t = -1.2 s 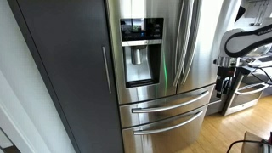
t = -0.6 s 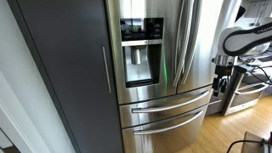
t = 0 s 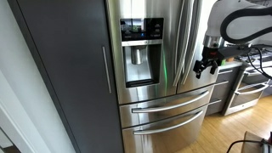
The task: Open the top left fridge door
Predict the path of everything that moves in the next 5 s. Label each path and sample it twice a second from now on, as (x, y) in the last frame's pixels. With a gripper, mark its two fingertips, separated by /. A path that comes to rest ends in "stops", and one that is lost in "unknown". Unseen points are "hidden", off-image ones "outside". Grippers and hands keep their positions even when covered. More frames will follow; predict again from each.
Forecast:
gripper: (211, 74)/(198, 78) (214, 68)/(200, 72) (206, 57)/(193, 62) (198, 46)/(185, 50) (194, 43)/(182, 47) (189, 42)/(178, 46) (184, 44)/(174, 47) (182, 45)/(178, 46) stops

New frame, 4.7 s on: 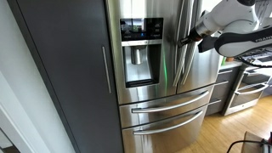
stainless steel fridge door with dispenser: (147, 48) (147, 49) (147, 49) (147, 49) (147, 49) (148, 51) (150, 54) stops
gripper: (181, 46)/(178, 47) (182, 47)/(178, 48) (182, 48)/(179, 49) (182, 48)/(179, 49) (183, 48)/(180, 49) (186, 51)/(182, 52) (190, 69)/(181, 72) (196, 81)/(183, 87) (206, 83)/(191, 89) (219, 72)/(204, 79) (231, 49)/(217, 56)

